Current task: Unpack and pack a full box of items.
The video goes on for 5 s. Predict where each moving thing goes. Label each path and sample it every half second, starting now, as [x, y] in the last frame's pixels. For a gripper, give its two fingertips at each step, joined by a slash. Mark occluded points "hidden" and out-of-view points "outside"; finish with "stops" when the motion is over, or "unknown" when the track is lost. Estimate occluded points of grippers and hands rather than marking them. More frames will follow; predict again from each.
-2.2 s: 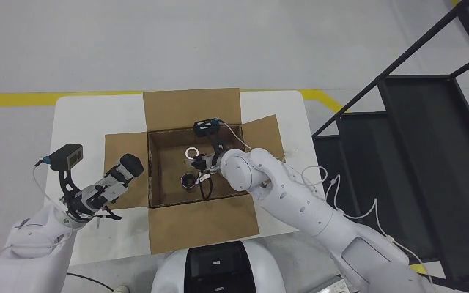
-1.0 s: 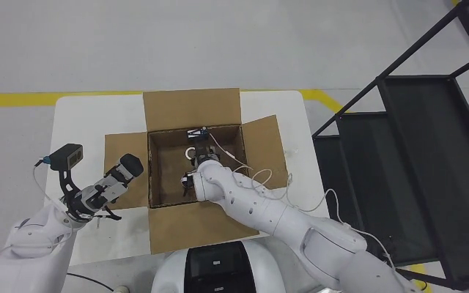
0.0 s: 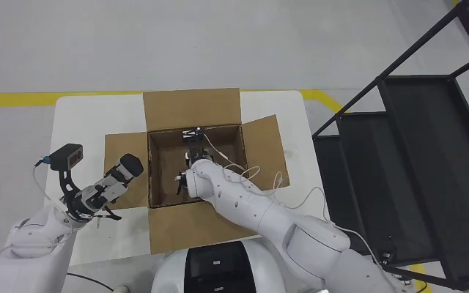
white ring: [192, 155] [194, 156] [194, 155] [191, 154] [195, 159] [212, 168] [245, 167] [278, 165] [295, 167] [293, 171] [294, 174]
robot's right gripper: [190, 156]/[205, 153] [196, 154]/[206, 153] [201, 155]/[201, 155] [195, 153]/[196, 153] [195, 157]/[196, 157] [215, 163]/[215, 163] [274, 161]/[274, 161] [308, 158]/[309, 158] [298, 167]/[298, 167] [295, 172]/[296, 172] [289, 167]/[315, 183]

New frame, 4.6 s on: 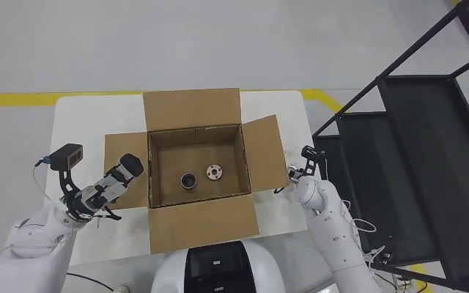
hollow metal cylinder: [188, 181] [188, 181] [188, 181] [188, 181] [188, 181] [188, 181] [188, 181] hidden hidden [193, 171] [230, 147]
robot's right gripper: [294, 172]/[295, 172] [292, 163]/[319, 182] [298, 142]/[331, 157] [209, 164]/[248, 144] [185, 177]/[221, 158] [185, 177]/[221, 158] [181, 181]/[214, 157] [172, 192]/[203, 167] [179, 185]/[195, 173] [186, 173]/[200, 163] [226, 150]/[242, 144]

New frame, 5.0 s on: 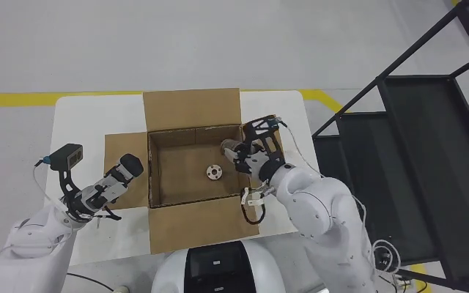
hollow metal cylinder: [230, 147] [300, 157] [299, 173] [298, 188] [295, 189] [295, 190] hidden [295, 190] stops
robot's right gripper: [226, 150]/[242, 144] [302, 156]/[312, 158] [297, 174]/[308, 178] [292, 183]/[305, 188] [284, 182]/[306, 191] [303, 163]/[339, 182] [243, 151]/[292, 142] [188, 176]/[232, 159] [185, 173]/[228, 159] [195, 171]/[234, 158] [198, 176]/[233, 163]

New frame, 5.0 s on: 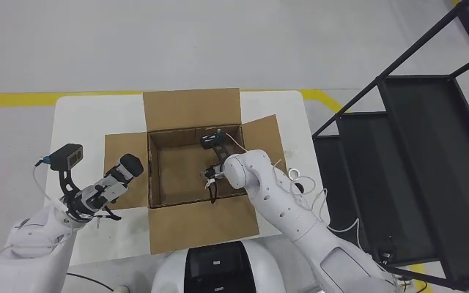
metal flange with holes: hidden hidden hidden hidden hidden [213, 162] [222, 159] [242, 162] [267, 164] [317, 195] [311, 196]
robot's right gripper: [198, 176]/[233, 163] [194, 174]/[229, 160] [195, 175]/[230, 161] [196, 178]/[228, 165] [203, 172]/[216, 168] [205, 167]/[219, 162] [213, 159]/[227, 152] [228, 164]/[242, 157] [267, 156]/[280, 151] [311, 189]/[321, 192] [305, 190]/[315, 196]

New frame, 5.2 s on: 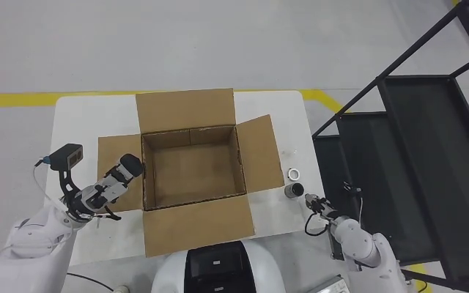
metal flange with holes: [312, 201] [305, 206] [305, 206] [305, 206] [305, 206] [305, 206] [300, 203] [276, 187] [251, 171] [222, 161] [211, 161]
robot's right gripper: [306, 195]/[316, 201] [300, 201]/[311, 206] [298, 191]/[324, 206] [299, 189]/[327, 197] [292, 196]/[323, 203] [292, 201]/[318, 206] [298, 201]/[313, 204] [311, 177]/[325, 182] [287, 150]/[301, 148] [208, 165]/[226, 157] [200, 163]/[217, 156]

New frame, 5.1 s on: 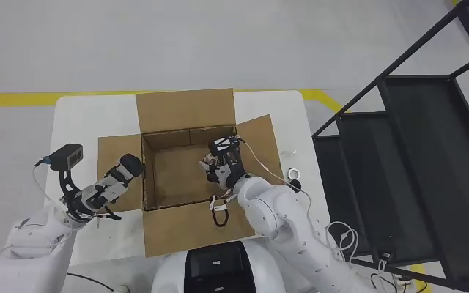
metal flange with holes: [210, 160] [197, 160] [195, 171] hidden hidden hidden [197, 172] stops
robot's right gripper: [200, 163]/[217, 156] [187, 164]/[204, 155] [188, 173]/[202, 163] [188, 176]/[202, 165] [174, 176]/[208, 155] [182, 180]/[219, 151] [229, 179]/[266, 153] [274, 187]/[305, 175] [273, 198]/[305, 186] [272, 194]/[308, 188] [274, 189]/[303, 189]

